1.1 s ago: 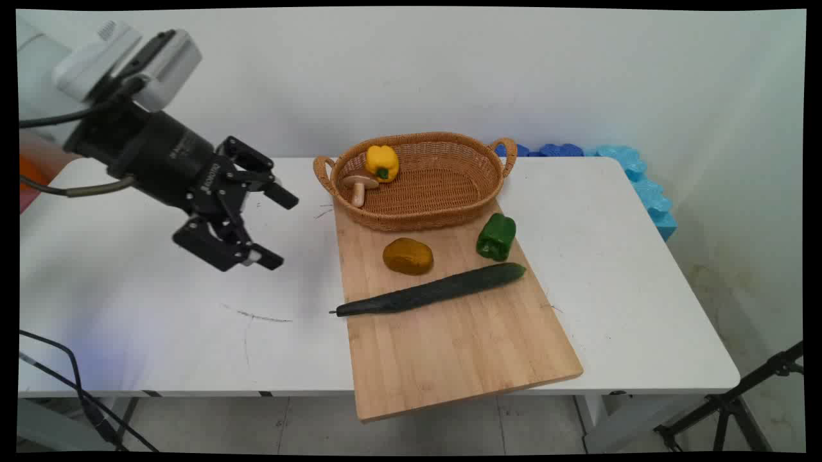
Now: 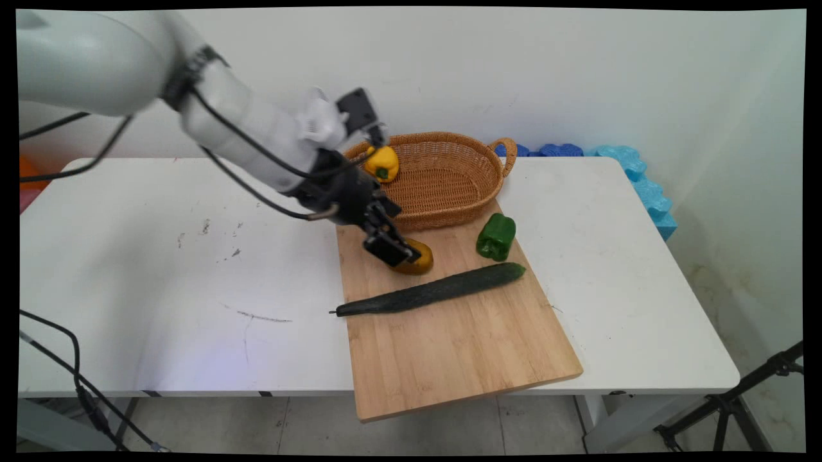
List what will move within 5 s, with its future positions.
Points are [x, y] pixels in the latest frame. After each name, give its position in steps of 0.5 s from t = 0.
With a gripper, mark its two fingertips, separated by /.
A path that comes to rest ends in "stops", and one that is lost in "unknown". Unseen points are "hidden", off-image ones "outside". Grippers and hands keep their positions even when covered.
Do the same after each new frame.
dark green cucumber: [433, 291] [433, 291] [433, 291] [433, 291] [434, 293] [438, 295] [440, 287] [437, 245] [428, 204] [420, 174] [415, 175]
robot gripper: [416, 258]/[398, 213] [446, 273]/[426, 235] [457, 290]/[441, 254] [460, 297]/[445, 266] [457, 297]/[448, 275] [457, 298]/[451, 280] [459, 290]/[456, 272] [451, 248]/[454, 231] [443, 205]/[447, 189] [436, 174]/[439, 159] [433, 174]/[432, 160]

